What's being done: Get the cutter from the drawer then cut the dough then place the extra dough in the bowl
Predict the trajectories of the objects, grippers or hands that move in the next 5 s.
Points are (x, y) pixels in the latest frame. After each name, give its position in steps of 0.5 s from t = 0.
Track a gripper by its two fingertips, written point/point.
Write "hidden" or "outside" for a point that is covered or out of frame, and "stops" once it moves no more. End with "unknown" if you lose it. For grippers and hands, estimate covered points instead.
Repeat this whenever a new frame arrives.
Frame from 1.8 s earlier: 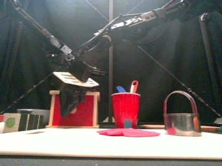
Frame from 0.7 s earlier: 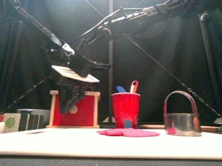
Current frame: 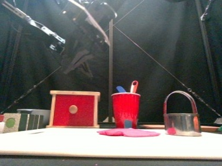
round metal cutter with handle: (182, 118) (182, 118) (182, 118) (182, 118) (182, 118) (182, 118) (183, 118) (183, 118) (176, 108) (147, 92) (128, 100)
robot's left gripper: (91, 76)/(93, 75) (79, 47)/(80, 42) (71, 39)/(69, 33) (75, 49)/(73, 43) (78, 46)/(77, 40) (77, 48)/(76, 42) (71, 51)/(70, 46) (68, 53)/(67, 48) (68, 53)/(66, 48) (67, 55)/(65, 50) (65, 57)/(64, 52)
robot's right gripper: (66, 65)/(68, 65) (105, 49)/(106, 50) (141, 49)/(141, 50) (159, 49)/(157, 54) (178, 54)/(172, 70) (176, 70)/(171, 82) (176, 83)/(172, 92) (178, 89)/(174, 93) (174, 87)/(170, 91) (145, 66)/(145, 70) (124, 78)/(125, 81)

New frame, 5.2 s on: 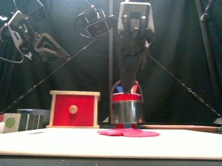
round metal cutter with handle: (127, 106) (126, 110) (127, 112) stops
robot's left gripper: (65, 57)/(64, 52) (64, 59)/(63, 55) (64, 60)/(63, 55) (63, 60)/(62, 55) (69, 45)/(66, 40) (84, 39)/(81, 34) (91, 43)/(89, 37) (97, 42)/(96, 36) (104, 36)/(103, 31) (105, 37)/(104, 31) (102, 36)/(102, 30)
robot's right gripper: (124, 80)/(125, 84) (122, 84)/(124, 87) (122, 87)/(124, 90) (120, 86)/(123, 92) (105, 68)/(111, 78) (116, 57)/(118, 71) (118, 59)/(120, 73) (139, 26)/(140, 53) (162, 8)/(160, 33) (179, 10)/(175, 33) (153, 30)/(146, 48)

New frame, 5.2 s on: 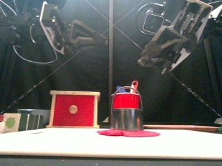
robot's left gripper: (99, 41)/(99, 36) (95, 57)/(94, 50) (94, 69)/(92, 63) (92, 75)/(90, 70) (96, 77)/(92, 68) (107, 91)/(106, 82) (108, 93)/(106, 86) (107, 97)/(105, 90) (111, 94)/(109, 88) (109, 97)/(108, 93) (106, 98)/(105, 95)
robot's right gripper: (147, 45)/(141, 61) (137, 60)/(133, 71) (131, 70)/(130, 77) (126, 69)/(125, 78) (137, 68)/(136, 82) (143, 75)/(141, 90) (135, 85)/(135, 99) (137, 91)/(137, 99) (137, 91)/(137, 99) (137, 90)/(137, 98) (137, 92)/(137, 100)

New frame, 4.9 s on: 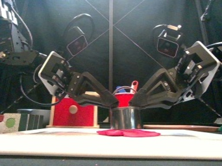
round metal cutter with handle: (126, 112) (127, 113) (128, 115) (128, 115) (127, 115) (126, 116) (126, 116) (125, 116) (125, 116) (126, 116) (127, 115)
robot's left gripper: (106, 99)/(105, 95) (106, 101)/(105, 98) (105, 113)/(104, 111) (105, 117)/(104, 115) (102, 121)/(101, 118) (100, 122)/(99, 120) (100, 123)/(98, 121) (100, 123)/(98, 121) (100, 123)/(98, 121) (101, 120)/(99, 115) (103, 115)/(100, 108)
robot's right gripper: (136, 91)/(136, 99) (141, 99)/(140, 106) (142, 103)/(142, 108) (143, 106)/(142, 111) (140, 105)/(140, 109) (138, 108)/(139, 112) (138, 109)/(139, 114) (137, 111)/(138, 115) (138, 114)/(138, 118) (130, 107)/(132, 117) (128, 99)/(131, 112)

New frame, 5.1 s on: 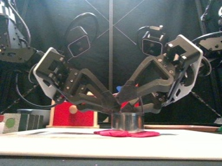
round metal cutter with handle: (127, 115) (117, 115) (116, 115) (116, 115) (117, 115) (118, 115) (119, 115) (119, 113) (118, 110) (114, 99) (117, 88)
flat pink dough: (127, 133) (114, 132) (114, 132) (114, 132) (114, 132) (115, 132) (116, 132) (116, 131) (117, 128) (117, 122) (116, 130)
robot's left gripper: (103, 111)/(100, 103) (100, 98)/(96, 92) (99, 93)/(96, 87) (90, 103)/(85, 99) (92, 115)/(89, 114) (92, 117)/(89, 116) (92, 120)/(89, 119) (92, 122)/(89, 122) stops
robot's right gripper: (127, 97)/(130, 110) (125, 79)/(126, 96) (124, 77)/(124, 93) (124, 82)/(121, 95) (123, 78)/(119, 92) (119, 86)/(115, 98) (117, 88)/(115, 95) (115, 87)/(114, 93) (113, 84)/(111, 91) (110, 73)/(109, 81) (111, 62)/(111, 70)

